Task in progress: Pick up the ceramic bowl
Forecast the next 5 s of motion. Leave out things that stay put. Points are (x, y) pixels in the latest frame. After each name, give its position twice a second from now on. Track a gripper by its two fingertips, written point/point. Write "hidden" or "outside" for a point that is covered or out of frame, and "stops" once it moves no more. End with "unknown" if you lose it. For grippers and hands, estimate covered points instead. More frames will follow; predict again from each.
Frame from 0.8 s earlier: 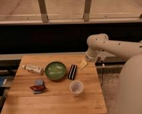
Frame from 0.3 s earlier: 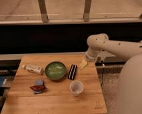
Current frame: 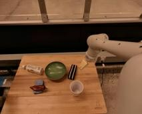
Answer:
robot's right gripper: (81, 69)/(92, 63) (81, 69)/(92, 63) (81, 69)/(92, 63) (80, 68)/(91, 61) (70, 63)/(81, 54) (61, 61)/(69, 51) (61, 62)/(69, 52) (60, 62)/(67, 53) (58, 63)/(65, 54) (58, 64)/(64, 56) (58, 66)/(65, 58)

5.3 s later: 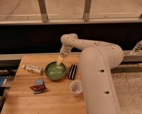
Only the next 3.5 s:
green ceramic bowl: (56, 71) (56, 71) (56, 71) (56, 71) (56, 71) (56, 72) (56, 67) (56, 63)
robot's right gripper: (58, 65)/(65, 57) (58, 66)/(65, 58) (58, 69)/(65, 61) (59, 70)/(64, 65) (61, 69)/(62, 68) (61, 66)/(61, 66) (61, 60)/(61, 60) (61, 57)/(61, 56)

